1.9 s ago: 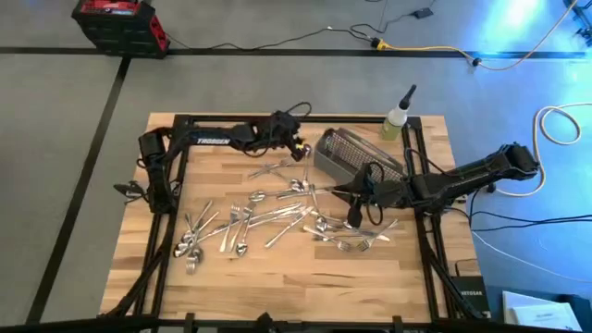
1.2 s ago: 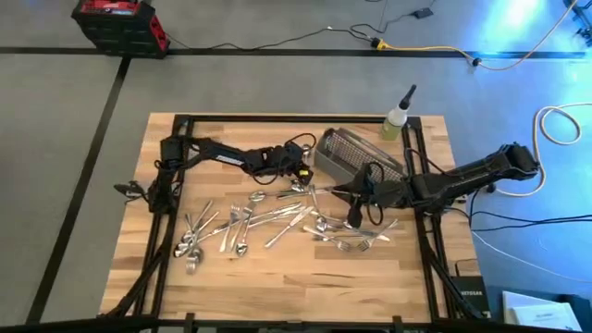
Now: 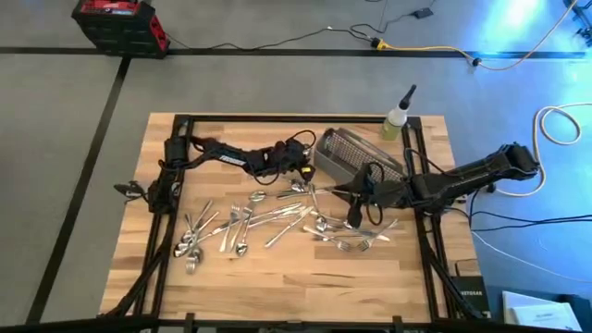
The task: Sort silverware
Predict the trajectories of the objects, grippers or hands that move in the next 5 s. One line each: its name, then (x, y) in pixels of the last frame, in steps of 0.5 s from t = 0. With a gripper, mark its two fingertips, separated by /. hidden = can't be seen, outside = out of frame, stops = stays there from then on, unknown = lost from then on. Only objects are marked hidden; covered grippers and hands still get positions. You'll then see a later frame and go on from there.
silver spoon: (306, 163) (306, 162) (305, 160) (308, 145) (316, 127) (334, 135) stops
left gripper: (303, 169)/(308, 167) (303, 167)/(307, 165) (303, 165)/(306, 163) (305, 148)/(309, 146) (314, 130)/(316, 127) (332, 138)/(334, 134) (334, 140)/(336, 136) (334, 140)/(335, 136) (333, 140)/(334, 136) (331, 136)/(333, 132) (331, 135)/(333, 131)
right gripper: (331, 191)/(332, 188) (331, 191)/(332, 188) (331, 191)/(332, 188) (332, 191)/(332, 188) (333, 191)/(334, 187) (335, 186)/(337, 181) (328, 176)/(330, 170) (327, 168)/(329, 162) (327, 160)/(330, 154) (328, 169)/(332, 163) (327, 191)/(328, 186)

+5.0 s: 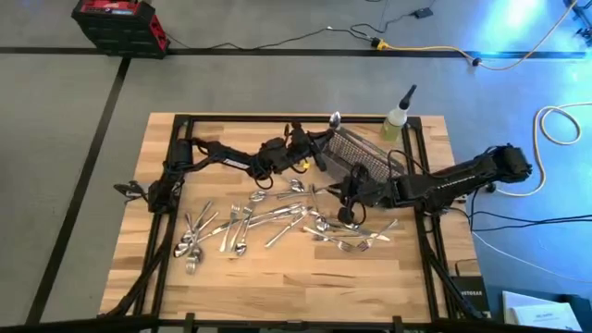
silver spoon: (332, 135) (332, 134) (331, 134) (331, 133) (331, 133) (331, 132) (332, 133) (332, 137) (331, 149) stops
left gripper: (331, 135)/(333, 131) (331, 134)/(333, 131) (331, 134)/(333, 130) (331, 133)/(333, 129) (331, 133)/(333, 129) (331, 132)/(333, 129) (332, 133)/(333, 129) (332, 134)/(333, 129) (327, 139)/(326, 127) (307, 146)/(303, 139) (288, 156)/(283, 148)

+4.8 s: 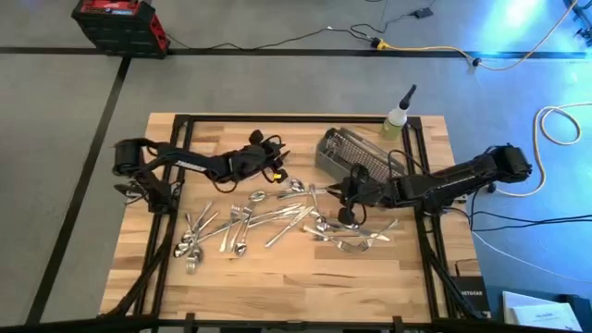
silver fork: (272, 168) (272, 168) (272, 168) (272, 168) (272, 166) (271, 164) (276, 161) (284, 167) (293, 175) (299, 178) (300, 177)
left gripper: (290, 151)/(285, 144) (285, 164)/(280, 154) (279, 166)/(275, 157) (276, 167)/(273, 161) (275, 166)/(273, 162) (274, 164)/(272, 160) (279, 161)/(277, 157) (290, 164)/(289, 161) (303, 170)/(303, 166) (311, 172)/(311, 168) (311, 171)/(312, 167)
right gripper: (326, 191)/(327, 187) (325, 191)/(327, 187) (325, 191)/(327, 187) (324, 193)/(326, 188) (323, 196)/(325, 190) (321, 197)/(322, 191) (325, 199)/(326, 192) (324, 192)/(326, 186) (320, 184)/(323, 177) (316, 176)/(322, 169) (314, 169)/(322, 162)

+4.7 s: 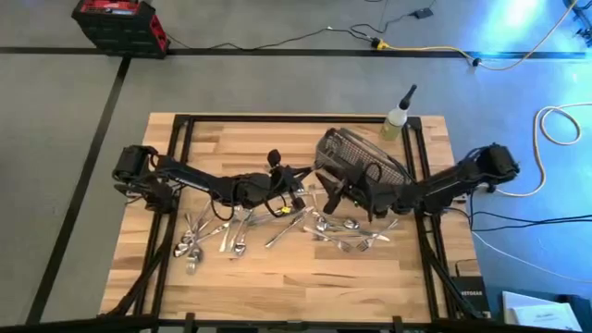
silver fork: (300, 178) (300, 177) (300, 176) (305, 175) (317, 174) (350, 175) (368, 179) (382, 181) (391, 181) (398, 180) (399, 180)
right gripper: (314, 173)/(323, 166) (314, 167)/(322, 160) (314, 163)/(321, 158) (320, 163)/(323, 159) (331, 162)/(333, 158) (361, 164)/(364, 161) (377, 167)/(379, 164) (386, 169)/(389, 165) (394, 168)/(396, 165) (400, 167)/(402, 164) (400, 168)/(402, 164)

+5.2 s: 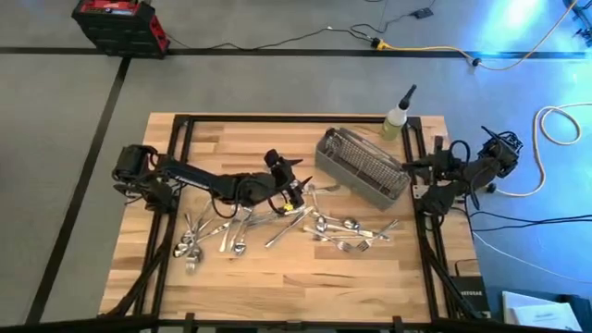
left gripper: (312, 177)/(303, 159) (312, 176)/(302, 159) (312, 175)/(302, 159) (312, 175)/(302, 158) (310, 186)/(306, 171) (307, 204)/(313, 193) (304, 222)/(320, 215) (302, 219)/(320, 212) (306, 215)/(322, 208) (311, 214)/(323, 208) (316, 212)/(321, 209)
right gripper: (400, 168)/(401, 165) (402, 169)/(403, 164) (401, 180)/(405, 168) (399, 191)/(406, 171) (389, 202)/(395, 181) (373, 214)/(374, 196) (357, 226)/(353, 210) (352, 231)/(347, 216) stops

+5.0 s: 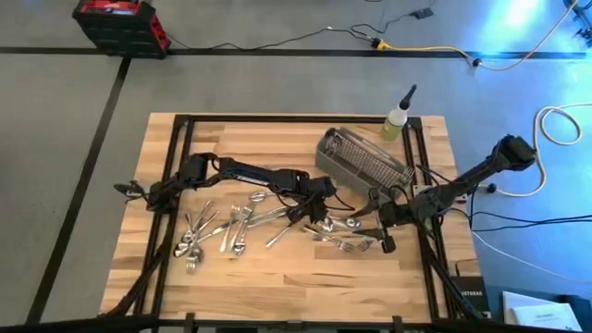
silver spoon: (319, 211) (318, 210) (323, 197) (327, 185) (335, 167) (328, 135) (335, 131) hidden (253, 167) stops
silver spoon: (284, 178) (279, 178) (279, 178) (279, 178) (278, 179) (278, 179) (278, 179) (278, 179) (275, 188) stops
silver spoon: (272, 194) (269, 193) (269, 193) (269, 193) (269, 193) (269, 193) (269, 193) (269, 193) (261, 193) stops
left gripper: (316, 212)/(321, 209) (315, 212)/(320, 209) (319, 199)/(323, 196) (323, 186)/(326, 183) (330, 169)/(331, 165) (328, 138)/(329, 134) (333, 137)/(334, 133) (333, 136)/(334, 130) (324, 143)/(323, 138) (291, 149)/(289, 146) (270, 165)/(268, 159)
right gripper: (352, 232)/(347, 217) (352, 232)/(348, 217) (356, 235)/(351, 220) (361, 238)/(354, 224) (363, 239)/(355, 225) (363, 238)/(355, 224) (362, 237)/(355, 222) stops

